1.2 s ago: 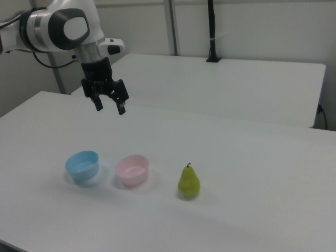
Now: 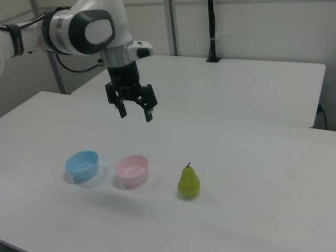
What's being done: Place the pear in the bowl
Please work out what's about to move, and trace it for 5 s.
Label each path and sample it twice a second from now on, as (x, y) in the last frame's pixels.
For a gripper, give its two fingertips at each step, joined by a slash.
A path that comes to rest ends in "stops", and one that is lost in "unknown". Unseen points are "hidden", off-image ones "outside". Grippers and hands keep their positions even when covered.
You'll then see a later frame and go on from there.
green pear: (189, 183) (189, 183) (189, 183) (190, 182) (191, 179) (192, 173) (170, 161) (142, 147) (122, 140) (128, 153) (130, 159)
gripper: (150, 120)/(126, 117) (183, 143)/(157, 140) (198, 173)/(173, 170) (202, 182)/(178, 180) (201, 184)/(182, 183) (204, 179)/(185, 177) (185, 157)/(165, 156) (141, 135)/(123, 134) (131, 143)/(115, 141) (136, 156)/(121, 154) (139, 164)/(124, 162)

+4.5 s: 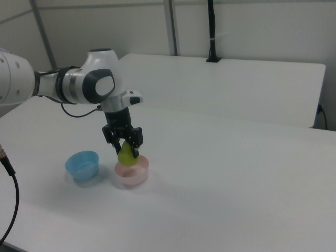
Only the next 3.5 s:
green pear: (128, 153) (130, 159) (131, 165) (132, 165) stops
gripper: (136, 156)/(121, 154) (139, 164)/(124, 162) (140, 168)/(123, 166) (141, 157)/(121, 154) (132, 124)/(111, 121) (126, 107)/(105, 104) (126, 102)/(105, 98) (126, 102)/(104, 98)

